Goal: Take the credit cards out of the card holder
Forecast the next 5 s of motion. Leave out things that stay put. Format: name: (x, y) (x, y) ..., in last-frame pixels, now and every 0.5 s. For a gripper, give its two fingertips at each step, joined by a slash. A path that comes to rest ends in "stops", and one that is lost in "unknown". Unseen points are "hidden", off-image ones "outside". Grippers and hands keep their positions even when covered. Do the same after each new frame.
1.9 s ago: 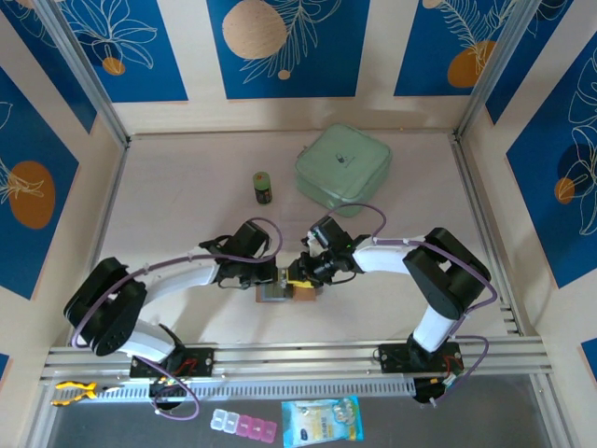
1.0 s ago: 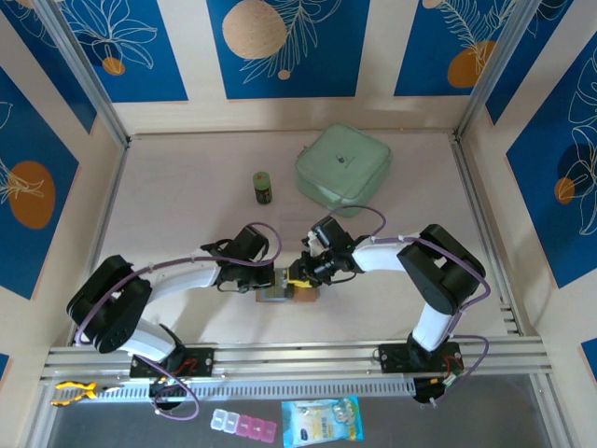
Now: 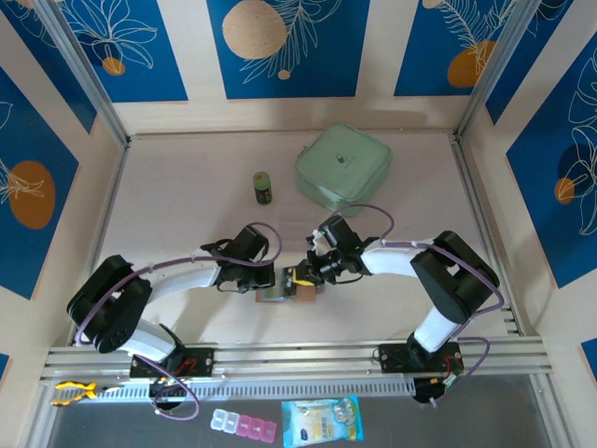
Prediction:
black credit card: (292, 281) (301, 270) (306, 258) (307, 242) (303, 232) (298, 223) (300, 230) (304, 240) (304, 247) stops
robot's left gripper: (272, 283)/(272, 283) (271, 281)/(271, 281) (267, 272)/(267, 272) (251, 267)/(251, 267) (245, 266)/(245, 266) (245, 268)/(245, 268) (246, 268)/(246, 268) (245, 272)/(245, 272) (242, 273)/(242, 273) (244, 273)/(244, 273) (252, 273)/(252, 273)
robot's right gripper: (295, 279)/(296, 279) (305, 273)/(306, 273) (315, 253)/(315, 252) (313, 238)/(313, 238) (307, 227)/(307, 227) (302, 221)/(302, 221) (305, 226)/(305, 226) (308, 238)/(308, 237) (303, 245)/(303, 244) (301, 240)/(302, 235) (294, 239)/(298, 235)

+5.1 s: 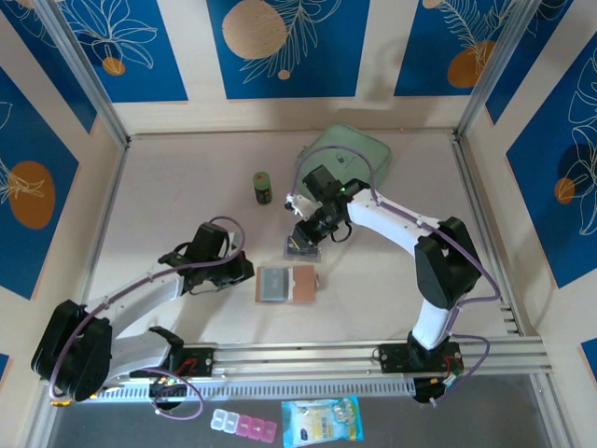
robot's left gripper: (253, 273)/(253, 273) (256, 273)/(256, 273) (262, 275)/(262, 275) (264, 283)/(264, 283) (260, 291)/(260, 291) (260, 293)/(260, 293) (260, 293)/(260, 293) (263, 284)/(263, 284) (271, 278)/(273, 277) (276, 285)/(280, 284) (285, 278)/(287, 276)
robot's right gripper: (298, 243)/(300, 242) (310, 259)/(317, 258) (308, 247)/(315, 247) (285, 261)/(290, 261) (277, 281)/(287, 281) (274, 279)/(281, 280) (278, 283)/(286, 284) (281, 283)/(289, 285) (285, 284)/(292, 286) (286, 284)/(293, 286) (292, 277)/(299, 279)

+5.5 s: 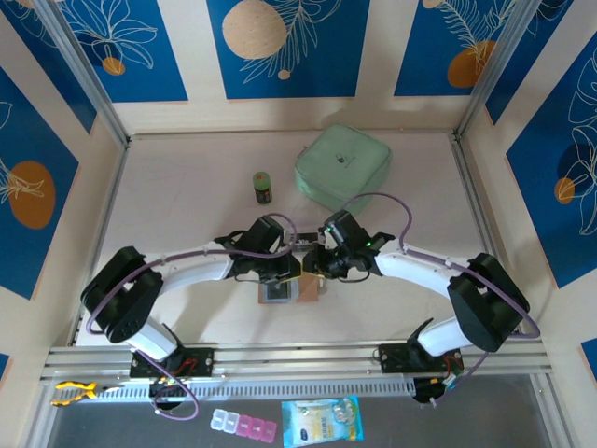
robot's left gripper: (296, 276)/(300, 275) (307, 277)/(312, 276) (305, 278)/(310, 277) (289, 280)/(293, 278) (274, 277)/(278, 276) (272, 281)/(272, 281) stops
robot's right gripper: (305, 268)/(312, 270) (317, 269)/(323, 271) (314, 271)/(321, 272) (298, 274)/(305, 275) (285, 275)/(291, 275) (283, 282)/(289, 283) (283, 283)/(289, 283) (283, 283)/(289, 284) (286, 282)/(292, 282) stops

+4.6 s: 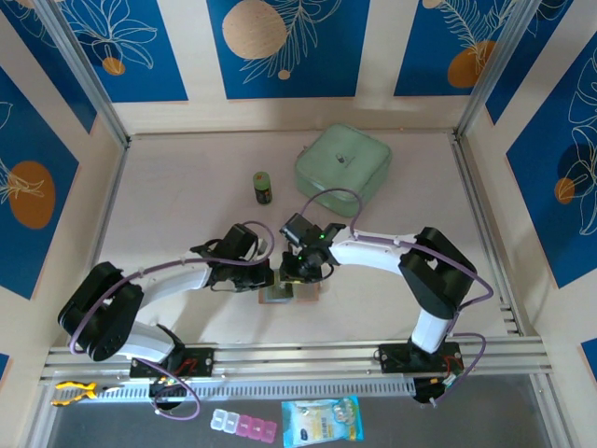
black credit card: (283, 284) (284, 284) (284, 284) (284, 284) (284, 284) (284, 284) (284, 284) (288, 282) (292, 281) stops
robot's right gripper: (286, 278)/(293, 279) (289, 279)/(295, 280) (288, 278)/(294, 279) (289, 279)/(296, 280) (288, 280)/(294, 282) (288, 281)/(293, 282) (287, 281)/(291, 282) (291, 280)/(293, 281) (297, 278)/(299, 279) (300, 275)/(302, 275) (302, 276)/(303, 276)

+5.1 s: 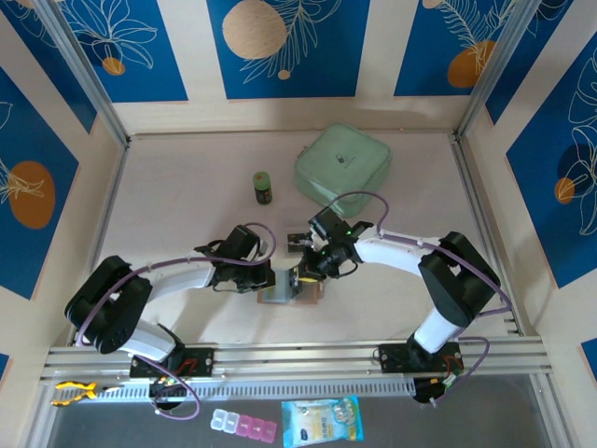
black credit card: (297, 281) (297, 284) (299, 281) (298, 272) (307, 268) (310, 246) (307, 231) (305, 232) (304, 238) stops
robot's right gripper: (301, 277)/(303, 278) (299, 281)/(302, 282) (302, 279)/(304, 279) (302, 272)/(302, 272) (311, 268)/(311, 267) (315, 247)/(315, 246) (312, 228)/(312, 228) (311, 226)/(311, 226) (311, 234)/(311, 234) (310, 234)/(310, 231) (304, 234)/(305, 231)

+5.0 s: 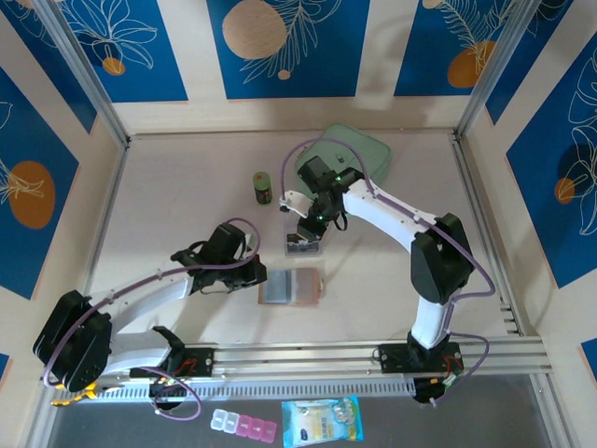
robot's left gripper: (265, 277)/(265, 277) (263, 279)/(263, 279) (261, 283)/(261, 283) (260, 289)/(260, 289) stops
robot's right gripper: (304, 234)/(305, 231) (287, 266)/(288, 265) (281, 278)/(285, 278) (279, 285)/(289, 285) (279, 285)/(289, 285) (276, 283)/(286, 284) (275, 283)/(285, 284) (277, 285)/(287, 286) (279, 285)/(289, 286) stops

